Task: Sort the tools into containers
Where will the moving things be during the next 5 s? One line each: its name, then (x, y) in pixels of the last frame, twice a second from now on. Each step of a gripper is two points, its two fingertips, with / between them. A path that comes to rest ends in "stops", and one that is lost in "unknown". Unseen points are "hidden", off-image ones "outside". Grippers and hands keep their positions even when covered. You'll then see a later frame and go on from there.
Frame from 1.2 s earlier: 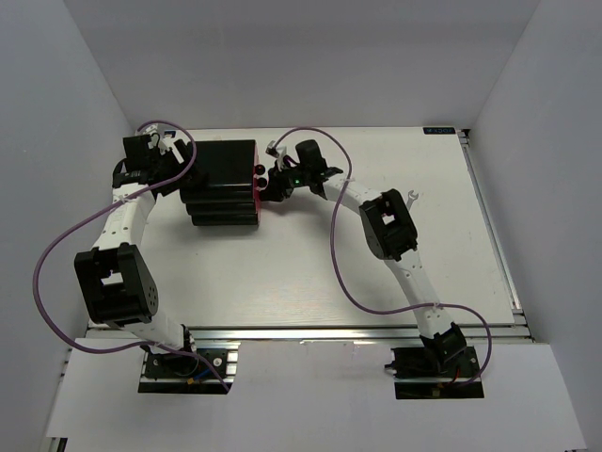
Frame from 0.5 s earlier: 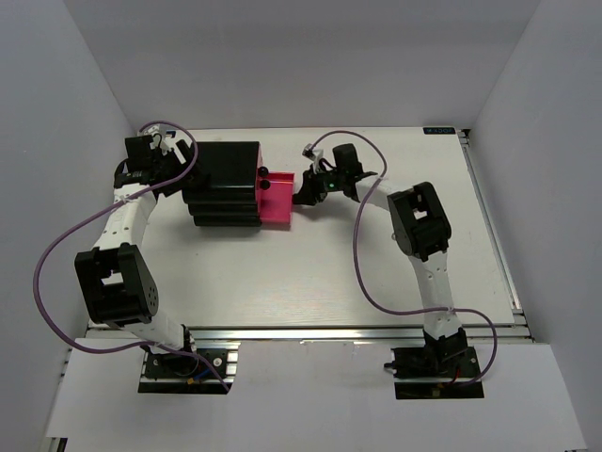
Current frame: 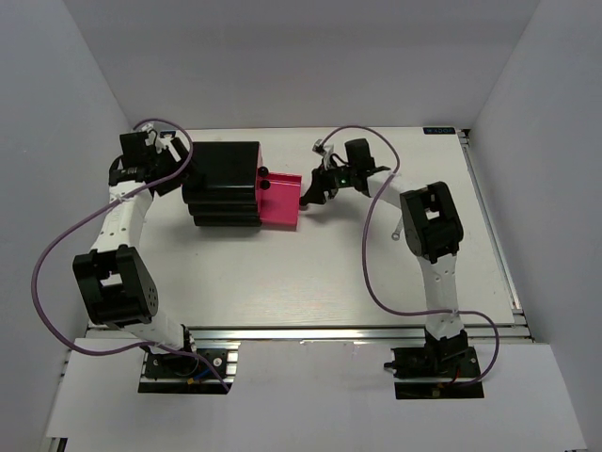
silver wrench: (404, 215) (404, 215) (404, 215) (404, 215) (404, 215) (399, 216) (377, 215) (351, 203) (294, 182) (286, 188) (282, 191)
robot's left gripper: (180, 182)/(201, 170) (168, 165)/(176, 160) (183, 177)/(200, 168) (180, 178)/(198, 169) (178, 180)/(195, 171) stops
robot's right gripper: (302, 199)/(309, 191) (348, 162)/(354, 159) (390, 215)/(406, 215) (400, 212)/(415, 214) (400, 213)/(409, 214) (400, 214)/(400, 214) (376, 214)/(377, 214) (352, 197)/(353, 197) (292, 180)/(294, 179) (284, 184)/(285, 184) (279, 187)/(280, 187)

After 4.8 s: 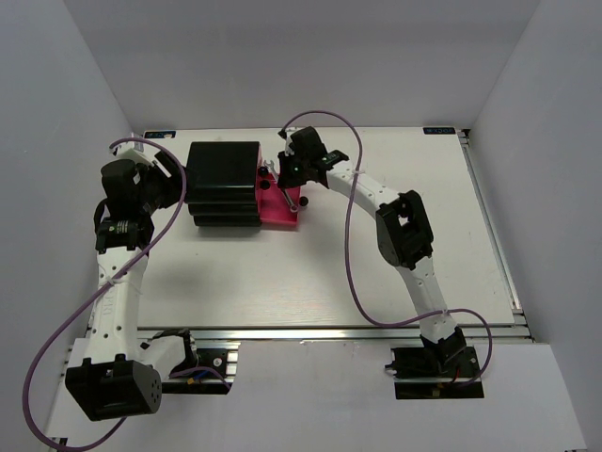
silver wrench: (281, 186) (283, 196) (283, 200) (282, 204) (281, 205) (275, 204) hidden hidden hidden hidden hidden
pink drawer with black knob: (279, 201) (281, 201) (283, 202) (283, 203) (283, 203) (278, 203) (255, 201) (242, 200) stops
robot's left gripper: (179, 183)/(197, 173) (179, 181)/(196, 171) (180, 182)/(197, 172) (180, 180)/(198, 170) (183, 186)/(203, 176) (182, 184)/(204, 176) (185, 181)/(206, 174) (185, 181)/(206, 174) (162, 175)/(188, 162) (150, 175)/(178, 161) (174, 188)/(200, 180)
robot's right gripper: (280, 184)/(282, 184) (283, 198)/(284, 197) (282, 201)/(283, 200) (277, 201)/(285, 197) (324, 169)/(324, 169) (308, 198)/(308, 198) (273, 196)/(273, 196) (264, 198)/(264, 198) (302, 168)/(321, 164) (332, 183)/(353, 174) (347, 182)/(372, 174)

